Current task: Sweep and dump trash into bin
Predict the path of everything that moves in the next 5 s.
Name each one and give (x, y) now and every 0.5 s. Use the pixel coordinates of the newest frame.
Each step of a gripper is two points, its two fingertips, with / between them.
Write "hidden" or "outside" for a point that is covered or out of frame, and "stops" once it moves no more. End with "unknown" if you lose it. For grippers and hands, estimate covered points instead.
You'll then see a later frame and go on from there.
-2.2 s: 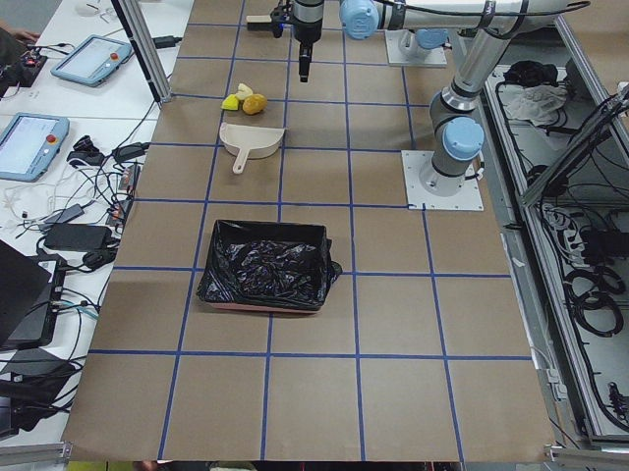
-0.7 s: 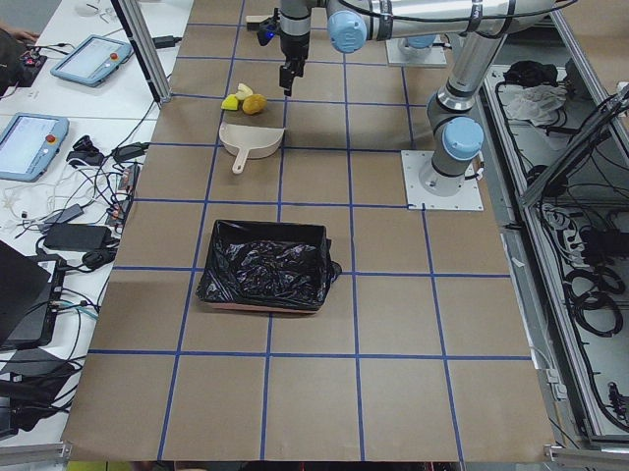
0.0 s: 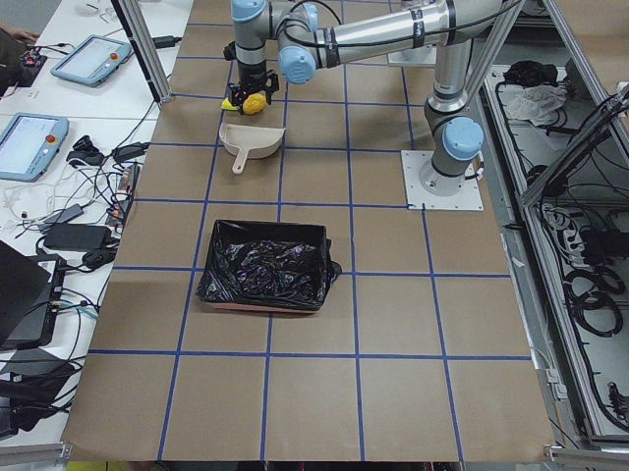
hand brush with black bristles: hidden hidden hidden (268, 19) (264, 28) (260, 39) (256, 49) (255, 60) (255, 71) (256, 80) (256, 88)
robot's left gripper: (243, 114)/(268, 104) (222, 132)/(248, 131) (219, 152)/(244, 153) (226, 155)/(250, 154) (231, 152)/(255, 151) (236, 156)/(260, 155) (239, 158)/(263, 156) (240, 160)/(262, 158) (247, 160)/(256, 160) stops
robot's right gripper: (294, 11)/(294, 0) (302, 23)/(301, 12) (303, 22)/(302, 16) (301, 19)/(301, 16) (298, 19)/(298, 15) (297, 33)/(297, 28) (294, 53)/(294, 48) (293, 69)/(293, 63) (294, 76)/(294, 71) (294, 83)/(294, 78) (295, 92)/(296, 86)

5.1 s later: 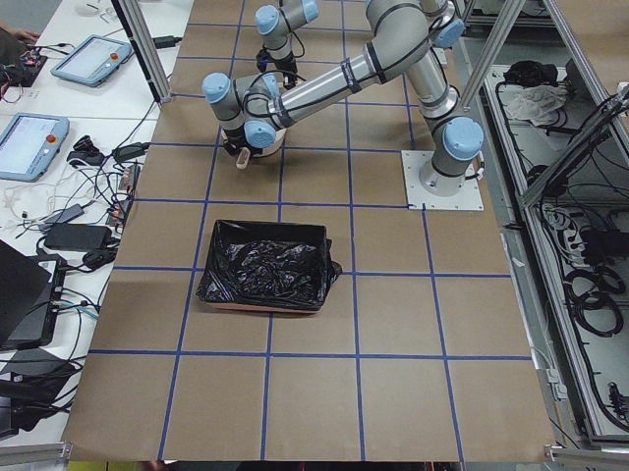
hand brush with black bristles: (257, 90) hidden hidden hidden hidden hidden hidden hidden (263, 126) hidden hidden
robot's right gripper: (296, 94)/(296, 89) (297, 101)/(298, 96) (300, 106)/(301, 101) (303, 110)/(304, 106) (304, 117)/(305, 112) (304, 125)/(305, 120) (304, 128)/(306, 124) (302, 133)/(304, 129) (300, 136)/(302, 132) (302, 137)/(304, 133) (306, 126)/(308, 122)

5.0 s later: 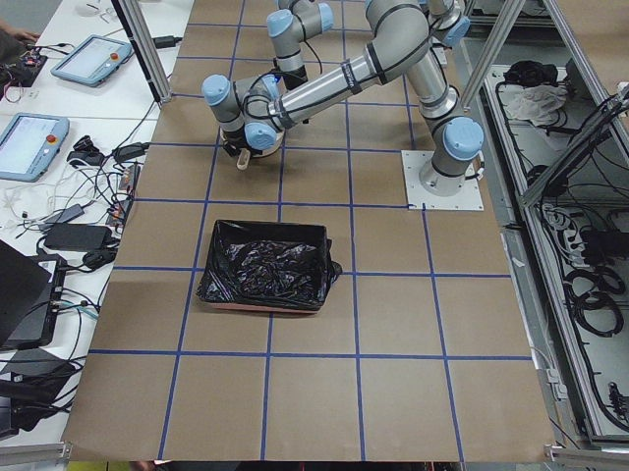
hand brush with black bristles: hidden hidden hidden (225, 80) (218, 80) (218, 86) (219, 92) (225, 99) (231, 104) hidden hidden
robot's right gripper: (306, 126)/(308, 122) (298, 109)/(299, 105) (284, 83)/(284, 79) (268, 78)/(267, 74) (259, 72)/(257, 68) (256, 74)/(253, 70) (256, 78)/(253, 74) (260, 87)/(257, 83) (270, 91)/(266, 87) (281, 92)/(279, 88) (286, 96)/(284, 92)

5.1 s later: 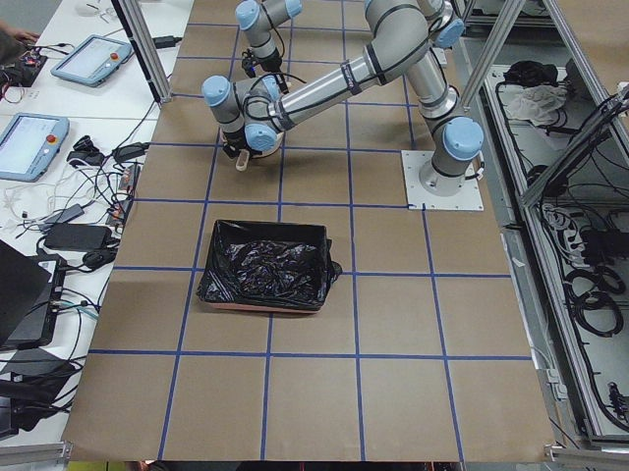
beige dustpan: (251, 142) (251, 142) (251, 142) (251, 142) (251, 142) (251, 142) (249, 140) (247, 138) (243, 136) (238, 144) (235, 166)
hand brush with black bristles: hidden hidden hidden hidden hidden hidden hidden (258, 30) (260, 25) (263, 20) (266, 20)
robot's right gripper: (287, 97)/(285, 93) (290, 103)/(288, 99) (292, 112)/(291, 108) (293, 120)/(293, 116) (290, 112)/(290, 108) (283, 91)/(284, 87) (283, 65)/(284, 62) (291, 44)/(293, 41) (293, 27)/(294, 24) (296, 20)/(297, 16) (297, 18)/(297, 14)

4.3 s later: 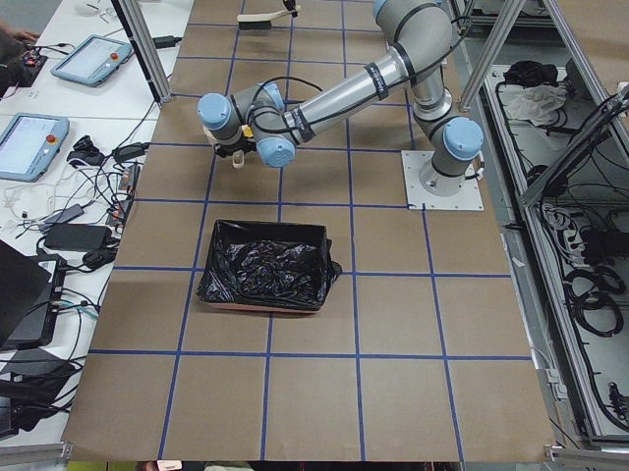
beige dustpan: (239, 135) (236, 158) (233, 180) (244, 206) (259, 234) (273, 258) (282, 270) stops
yellow and green sponge: hidden hidden (215, 172) (228, 193) (245, 221) (261, 245) (270, 259) hidden hidden hidden hidden
robot's left gripper: (242, 155)/(244, 154) (243, 164)/(245, 163) (249, 192)/(251, 191) (264, 231)/(266, 230) (281, 262)/(284, 260) (293, 284)/(296, 283) (298, 295)/(301, 294) stops
robot's right gripper: (295, 21)/(296, 18) (297, 18)/(297, 15) (298, 20)/(299, 16) (298, 21)/(299, 17) (299, 21)/(299, 18) (300, 23)/(300, 20) (300, 24)/(301, 21) (299, 25)/(300, 20) (298, 25)/(299, 18) (293, 17)/(293, 7) outside

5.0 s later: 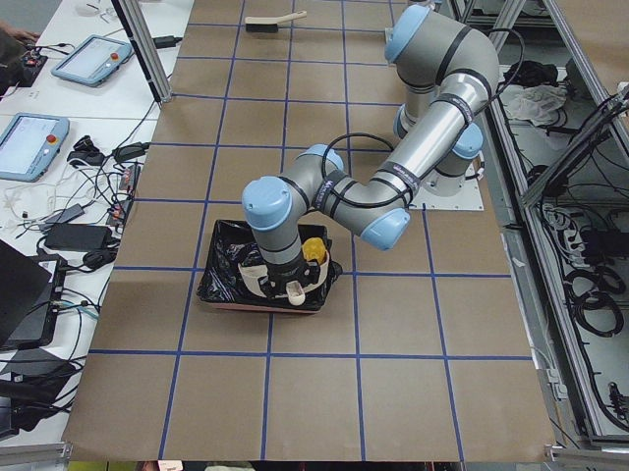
beige dustpan: (284, 274) (282, 271) (272, 245) (261, 215) (250, 186) (248, 161) (246, 135) stops
robot's left gripper: (294, 295)/(297, 294) (289, 291)/(292, 290) (283, 284)/(286, 283) (270, 253)/(273, 252) (250, 204)/(253, 203) (245, 168)/(248, 168) (247, 156)/(249, 156) (250, 152)/(252, 151) (244, 156)/(246, 156) stops

